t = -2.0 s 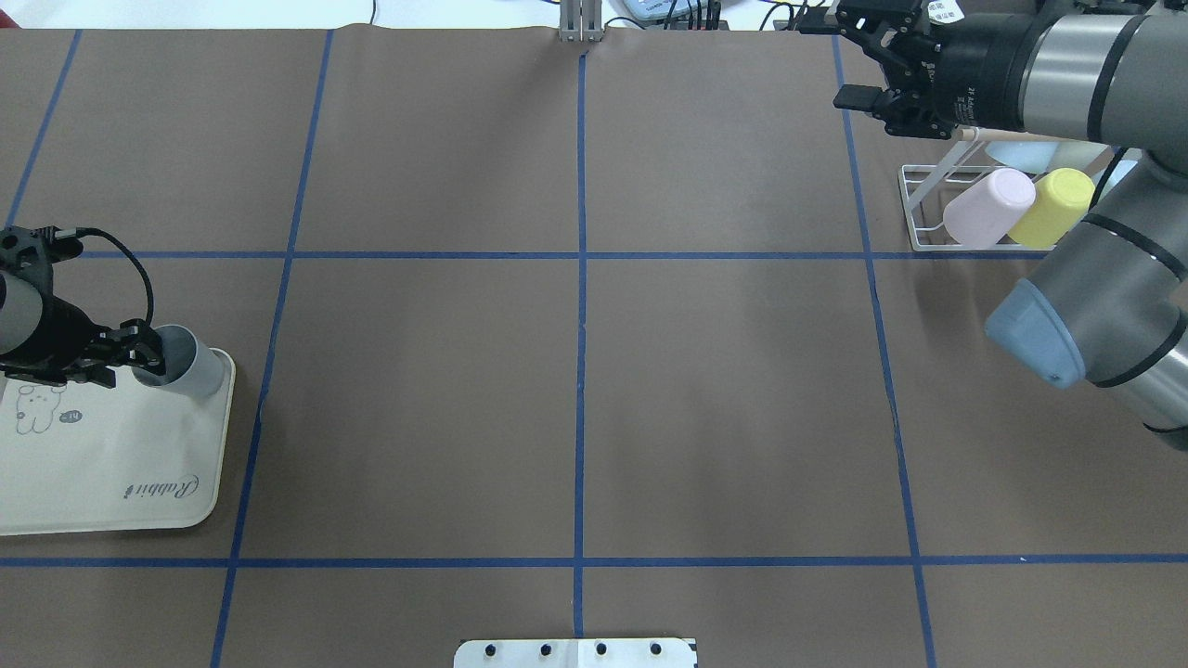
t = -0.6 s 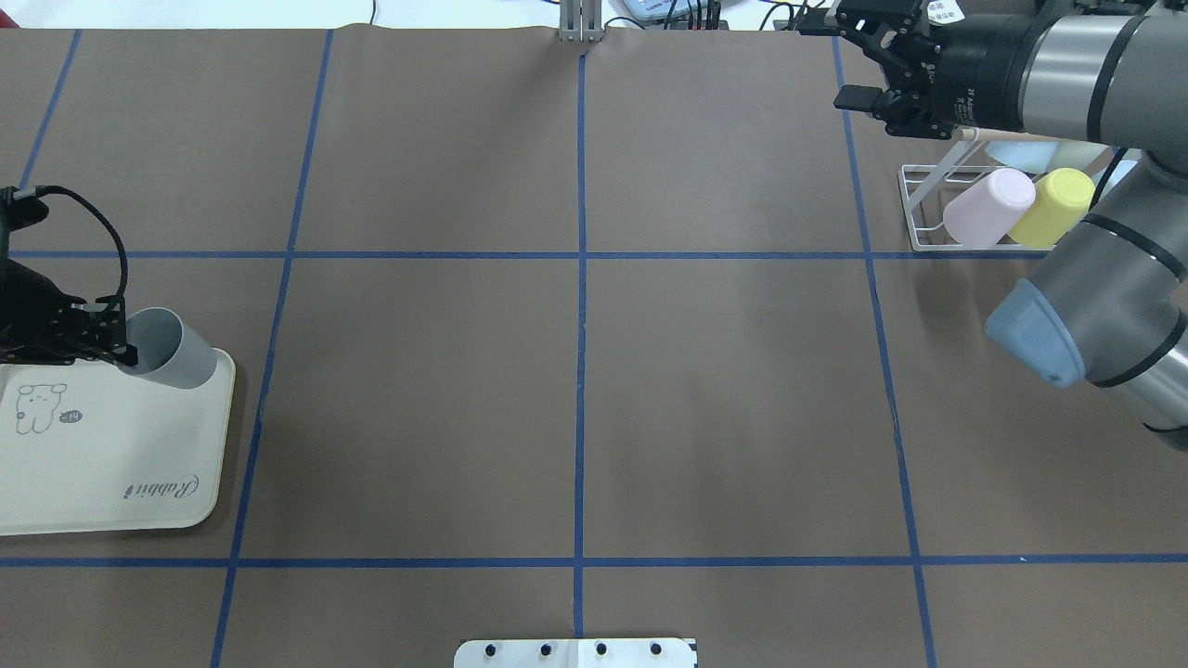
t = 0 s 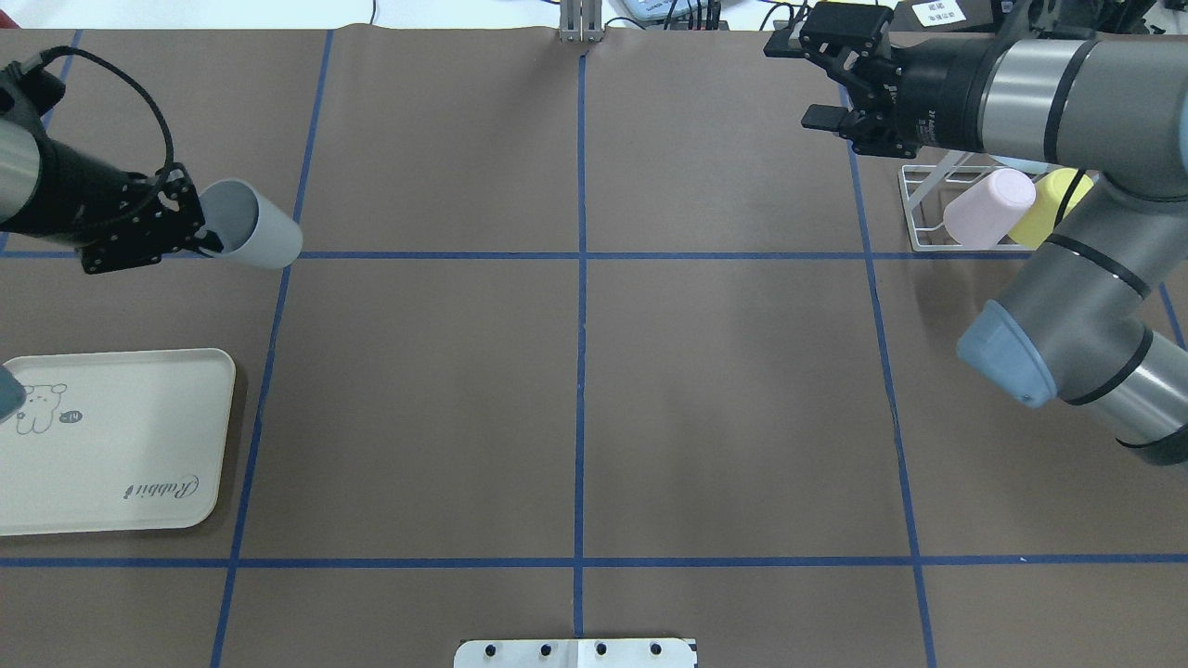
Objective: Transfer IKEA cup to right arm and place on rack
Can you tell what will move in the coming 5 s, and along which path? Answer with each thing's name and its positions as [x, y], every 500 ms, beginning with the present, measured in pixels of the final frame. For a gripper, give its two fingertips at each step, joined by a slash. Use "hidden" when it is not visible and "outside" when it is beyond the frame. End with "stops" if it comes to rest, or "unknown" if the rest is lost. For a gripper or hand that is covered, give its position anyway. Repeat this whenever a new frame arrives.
grey plastic cup: [251, 225] [313, 142] [351, 124] [388, 106] [426, 89] [450, 106] [474, 122] [485, 122] [495, 121] [506, 121] [520, 124]
robot's left gripper: [214, 249]/[216, 247] [291, 174]/[293, 171] [356, 165]/[356, 162] [401, 165]/[400, 162] [427, 143]/[425, 139] [451, 157]/[450, 153] [471, 172]/[470, 168] [484, 169]/[482, 166] [496, 168]/[495, 165] [502, 168]/[500, 164] [518, 173]/[516, 169]
robot's right gripper: [769, 48]/[803, 114] [700, 71]/[736, 137] [618, 70]/[651, 147] [569, 36]/[596, 130] [551, 41]/[577, 136] [526, 52]/[555, 146] [515, 61]/[544, 153] stops

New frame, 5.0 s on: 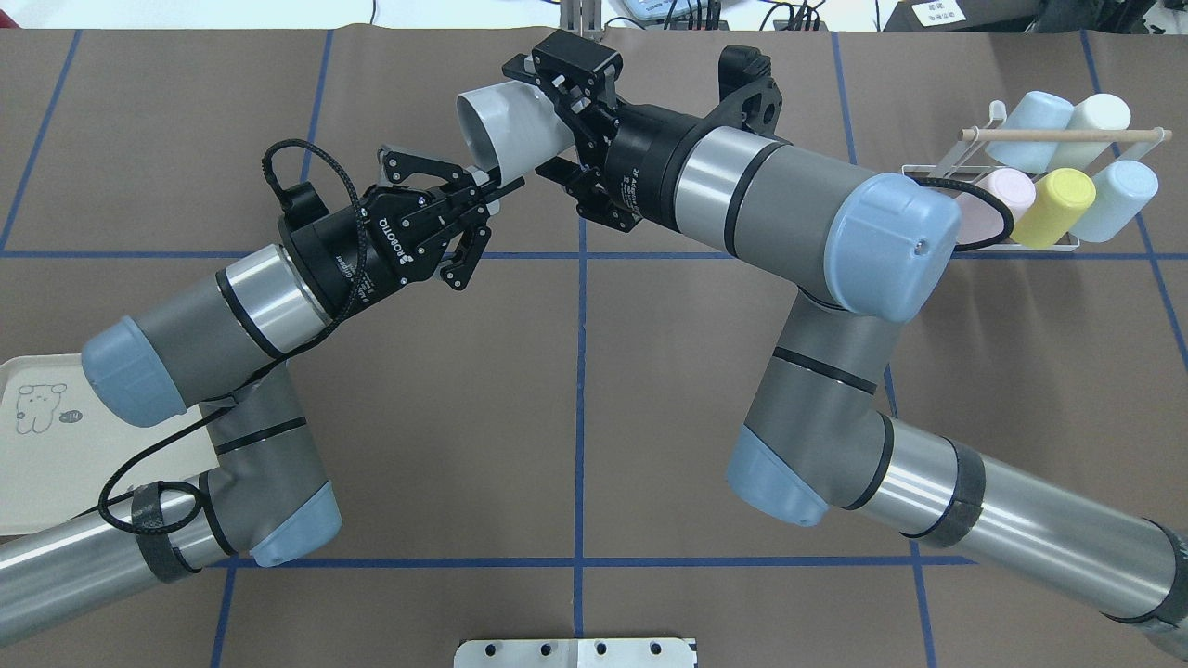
grey plastic cup: [522, 124] [524, 123] [526, 121] [562, 104] [662, 71] [780, 58] [869, 37] [940, 17] [984, 24] [1009, 46] [1012, 60]
robot's left gripper: [518, 173]/[517, 169] [521, 174]/[520, 170] [520, 197]/[504, 155] [514, 223]/[479, 136] [490, 231]/[468, 155] [452, 230]/[479, 177] [342, 227]/[405, 195] [229, 213]/[308, 191] stops
robot's right gripper: [511, 69]/[540, 160] [511, 73]/[539, 160] [512, 80]/[534, 147] [537, 55]/[560, 121] [657, 24]/[686, 74] [769, 18]/[811, 47] outside/[912, 7] outside outside [982, 22]/[1042, 20] [976, 60]/[1035, 58]

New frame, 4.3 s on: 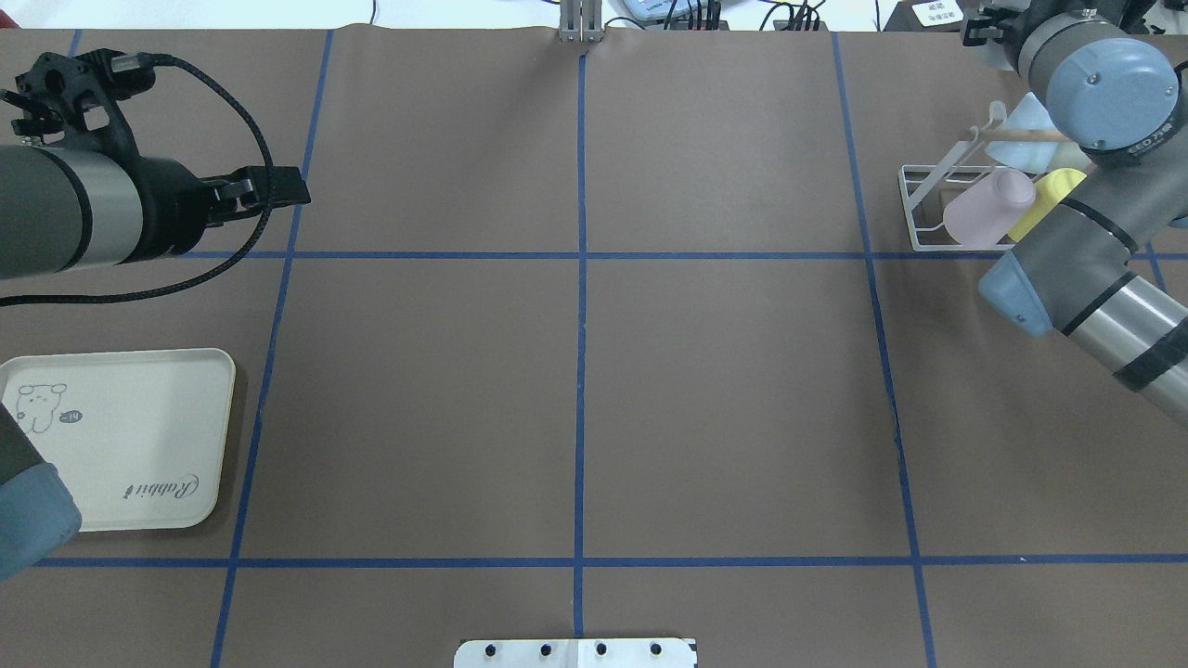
grey plastic cup: [1008, 41] [1011, 55] [1014, 69] [1009, 81] [1001, 83] [1004, 75] [1006, 65] [1004, 69] [997, 77] [993, 82] [990, 89]
robot's right gripper: [983, 11]/[1044, 9] [972, 48]/[1031, 45] [983, 72]/[1042, 69] [975, 81]/[1034, 78] [965, 85]/[1023, 81] [974, 74]/[1033, 69] [975, 64]/[1034, 58] [973, 68]/[1031, 62] [966, 76]/[1024, 71] [961, 82]/[1018, 77] [962, 86]/[1019, 81]

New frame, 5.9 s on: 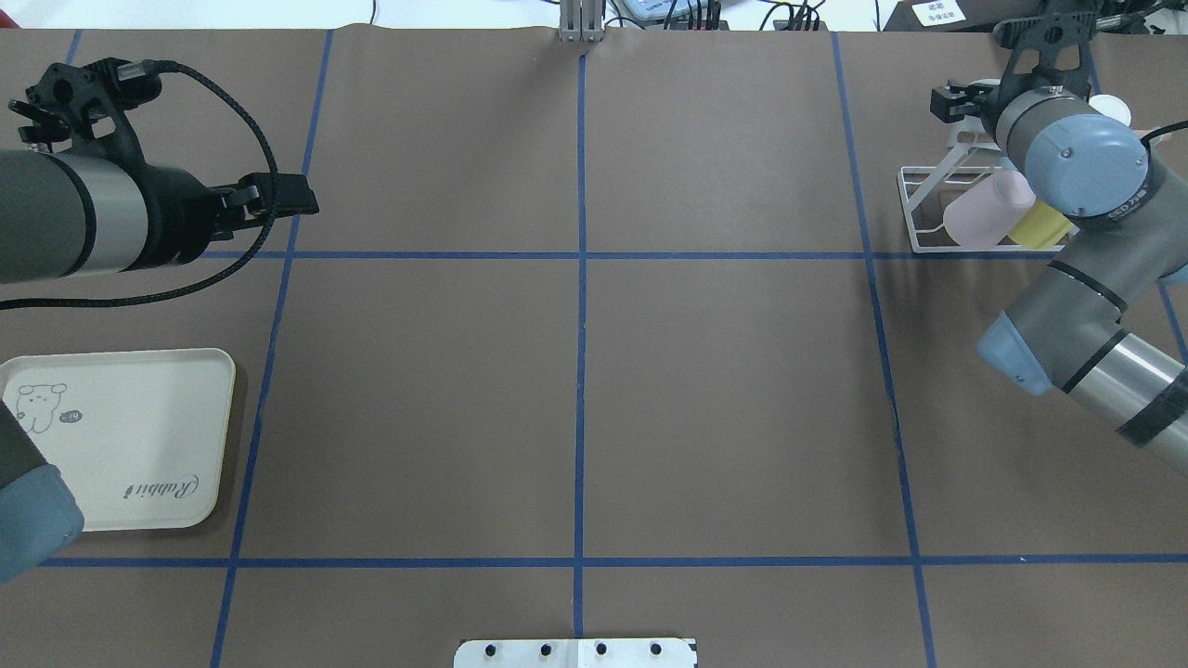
robot's left gripper: [232, 226]/[310, 203] [231, 225]/[310, 202] [205, 203]/[287, 183] [55, 120]/[156, 131] outside outside outside outside outside stops
robot's right gripper: [951, 88]/[1028, 81] [955, 51]/[1036, 42] outside outside outside outside outside outside outside outside outside

